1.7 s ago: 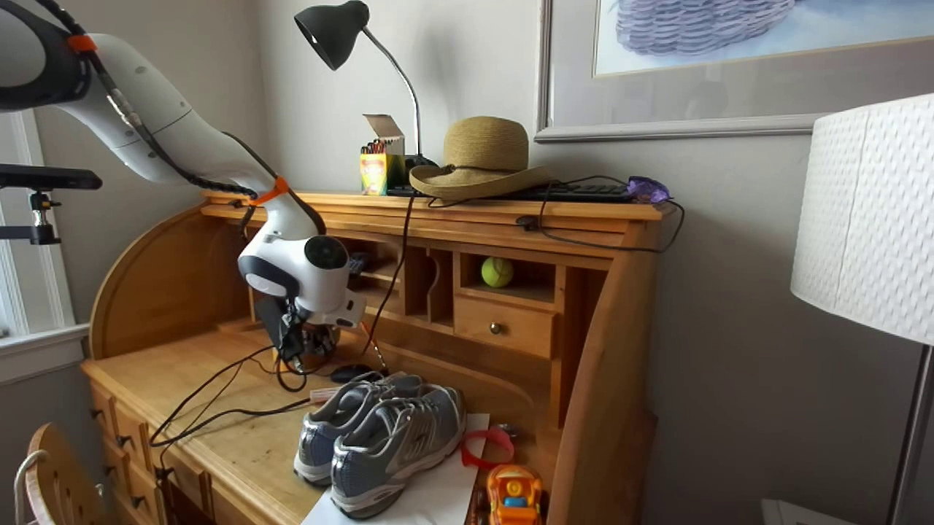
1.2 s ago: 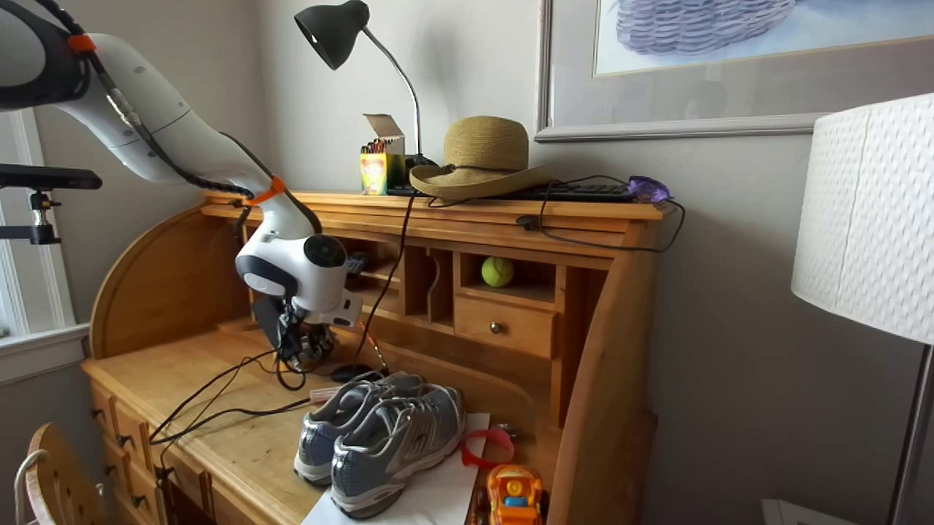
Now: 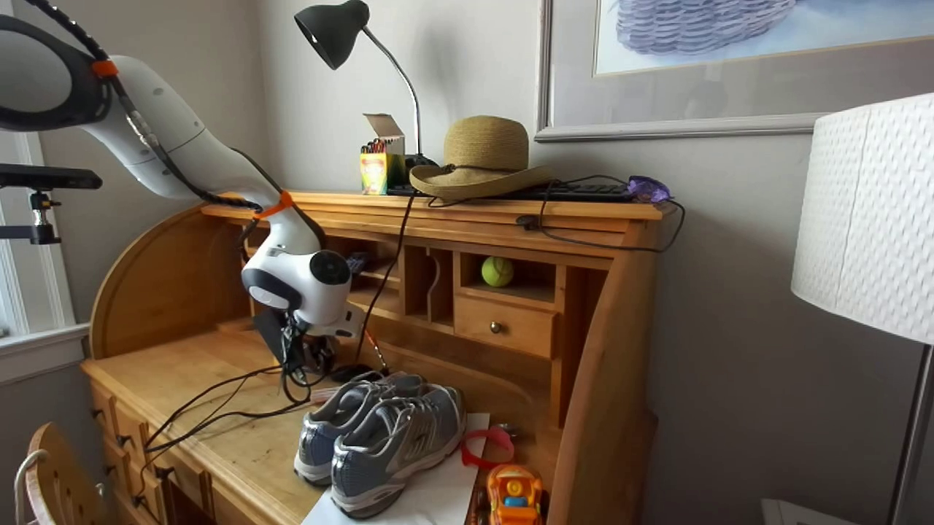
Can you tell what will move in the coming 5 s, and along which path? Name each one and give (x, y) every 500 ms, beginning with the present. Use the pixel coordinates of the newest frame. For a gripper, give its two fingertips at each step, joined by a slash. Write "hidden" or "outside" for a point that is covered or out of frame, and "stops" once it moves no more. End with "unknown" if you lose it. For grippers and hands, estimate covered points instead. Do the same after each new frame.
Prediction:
flat grey-brown object: hidden (330, 359) (328, 357) (320, 352) (309, 346) (298, 340) (286, 332) (276, 325) (283, 324) (317, 330) (363, 330)
black mouse cable: (385, 284) (385, 284) (386, 284) (387, 284) (388, 284) (388, 284) (388, 284) (388, 284) (388, 284) (391, 285) (404, 288)
gripper: (316, 369)/(297, 341) (315, 366)/(296, 337) (311, 360)/(299, 339) (308, 349)/(300, 337) (293, 332)/(285, 323) (271, 332)/(261, 322) (254, 337)/(245, 325) (254, 346)/(248, 334) (264, 341)/(259, 328) (296, 345)/(295, 330) (344, 343)/(346, 326)

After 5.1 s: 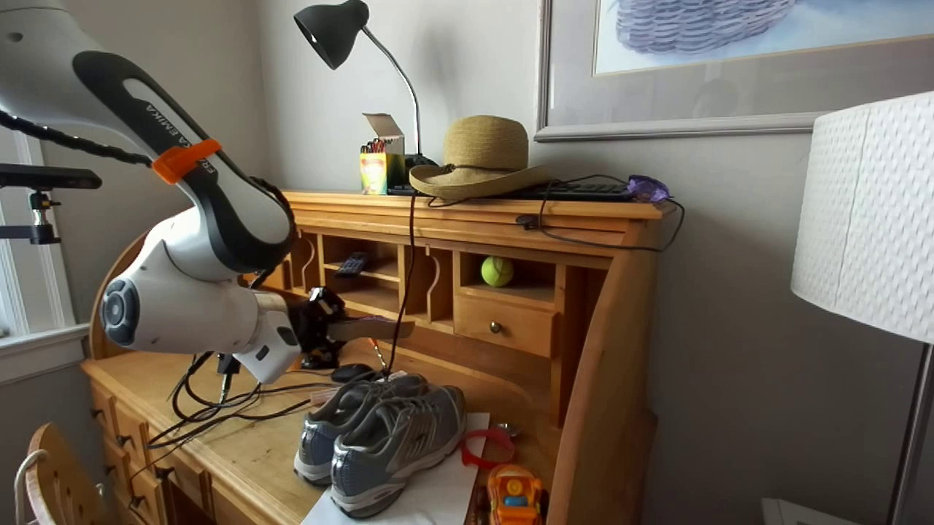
flat grey-brown object: (369, 330) (336, 310) (335, 304) (355, 299) (367, 300) (376, 301) (379, 300) stops
gripper: (350, 340)/(352, 323) (321, 322)/(320, 307) (316, 316)/(314, 301) (338, 312)/(336, 298) (357, 312)/(355, 299) (369, 313)/(368, 300) (370, 313)/(369, 299) (378, 309)/(377, 296) stops

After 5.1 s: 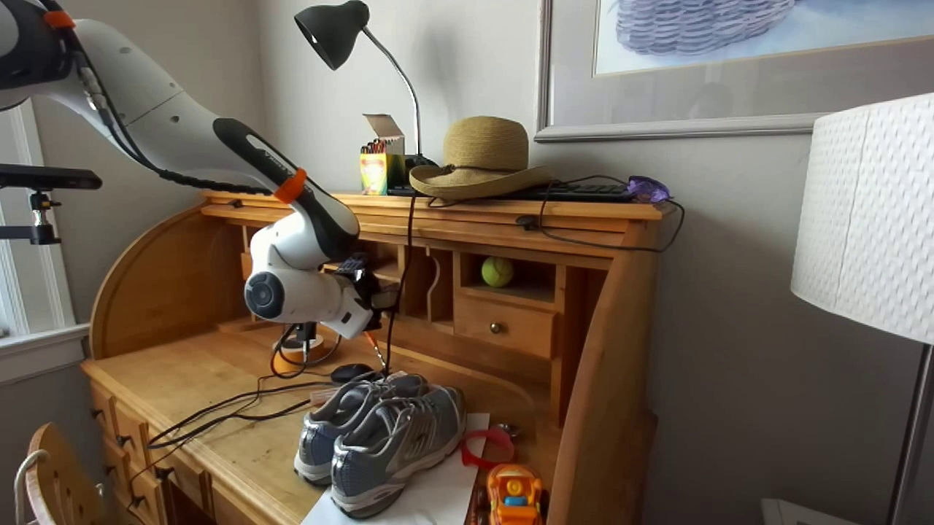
gripper: (384, 308)/(383, 295) (374, 311)/(373, 298) (371, 313)/(370, 299) (370, 311)/(369, 297) (373, 308)/(372, 295) (374, 314)/(373, 292) (361, 326)/(362, 303) (363, 315)/(363, 302) (366, 310)/(367, 297) (370, 309)/(371, 297) (369, 315)/(372, 289)

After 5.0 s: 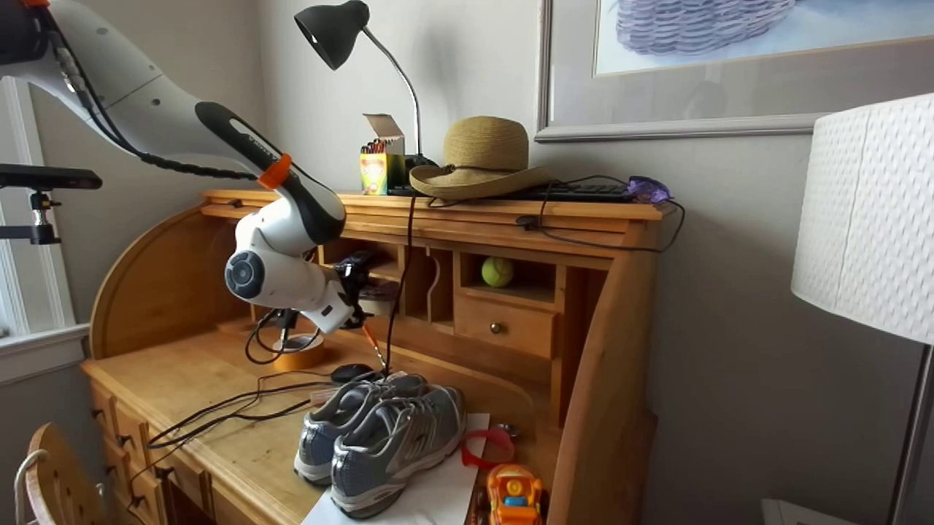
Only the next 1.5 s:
gripper: (369, 315)/(372, 289) (348, 338)/(353, 299) (283, 372)/(286, 331) (233, 377)/(235, 342)

